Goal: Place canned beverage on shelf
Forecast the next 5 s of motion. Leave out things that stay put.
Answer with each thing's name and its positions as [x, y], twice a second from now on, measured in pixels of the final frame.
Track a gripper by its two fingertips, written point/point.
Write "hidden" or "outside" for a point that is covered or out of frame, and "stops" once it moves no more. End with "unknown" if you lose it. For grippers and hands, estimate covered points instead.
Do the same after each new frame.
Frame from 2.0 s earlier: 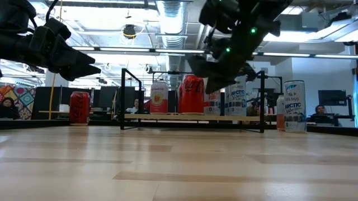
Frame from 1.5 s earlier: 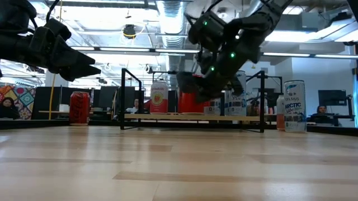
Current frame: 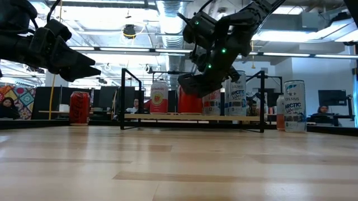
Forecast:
robot's left gripper: [100, 72]/[94, 64] [100, 72]/[94, 64] [100, 72]/[94, 64] [100, 72]/[94, 64] [100, 72]/[94, 64] [100, 72]/[94, 64] [100, 72]/[94, 64] [100, 72]/[94, 64] [100, 72]/[94, 64] [99, 73]/[98, 50] [94, 47]/[85, 16]
robot's right gripper: [197, 98]/[197, 98] [198, 98]/[198, 98] [192, 97]/[192, 97] [189, 95]/[189, 95] [188, 93]/[188, 93] [186, 92]/[186, 92] [186, 89]/[186, 89] [216, 39]/[216, 39] [249, 38]/[249, 38] [243, 61]/[243, 61] [238, 63]/[238, 63]

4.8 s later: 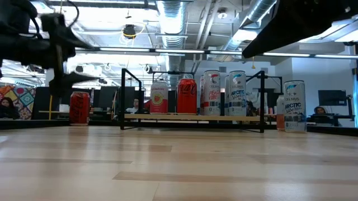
robot's left gripper: [96, 79]/[97, 54] outside outside outside outside outside outside outside outside outside outside
robot's right gripper: [238, 63]/[238, 63] [229, 65]/[229, 65] [222, 61]/[222, 62] [221, 60]/[221, 60] [220, 58]/[221, 59] [220, 58]/[221, 59] [221, 59]/[221, 59] [223, 57]/[223, 58] [223, 57]/[224, 57] [223, 56]/[223, 57] [226, 54]/[226, 55]

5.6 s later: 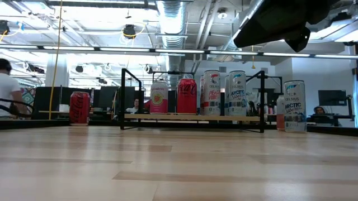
white and peach Spindrift grapefruit can: hidden [113, 56] [135, 65] [153, 78] [153, 92] stops
robot's left gripper: outside [107, 51]/[70, 43] [159, 61]/[146, 61] [165, 71]/[156, 73] [160, 87]/[150, 88] [158, 88]/[148, 89] [158, 81]/[148, 83] [148, 48]/[145, 42] [128, 24]/[115, 2] [108, 43]/[93, 26] [102, 71]/[93, 61]
robot's right gripper: [230, 52]/[231, 52] [216, 79]/[217, 80] [206, 53]/[206, 53] [206, 54]/[206, 54] [212, 58]/[212, 58] [211, 63]/[211, 63] [211, 63]/[211, 63] [205, 61]/[205, 61] [177, 39]/[177, 39] [152, 55]/[155, 56] [152, 55]/[157, 59]

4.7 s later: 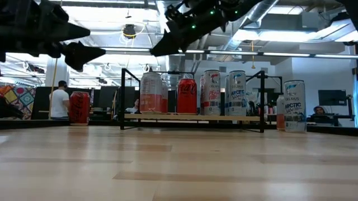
robot's left gripper: [105, 49]/[91, 33] [99, 82]/[92, 75] [99, 82]/[91, 77] stops
robot's right gripper: [150, 55]/[154, 57] [151, 52]/[157, 56] [143, 63]/[149, 67] [144, 71]/[150, 74] [144, 79]/[150, 82] [143, 81]/[154, 84] [141, 77]/[155, 81] [146, 67]/[158, 68] [153, 65]/[155, 68] [147, 71]/[150, 73] [148, 75]/[151, 77]

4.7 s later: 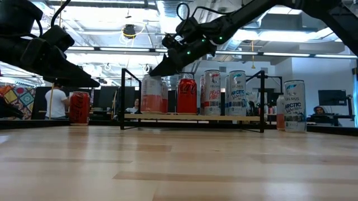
robot's right gripper: [148, 74]/[150, 76] [148, 78]/[150, 80] [146, 83]/[151, 85] [142, 80]/[153, 84] [145, 79]/[160, 82] [144, 79]/[160, 81] [145, 75]/[160, 76] [150, 71]/[156, 71] [152, 76]/[154, 79] [151, 78]/[154, 81] [148, 80]/[156, 83]

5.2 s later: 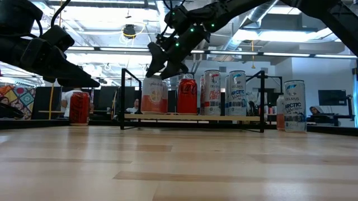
robot's right gripper: [148, 80]/[158, 84] [151, 83]/[163, 86] [151, 82]/[164, 85] [147, 72]/[161, 76] [156, 67]/[164, 68] [163, 80]/[163, 80] [158, 89]/[158, 89] [161, 91]/[161, 91] [163, 91]/[163, 91] [203, 44]/[203, 44] [245, 42]/[245, 43]

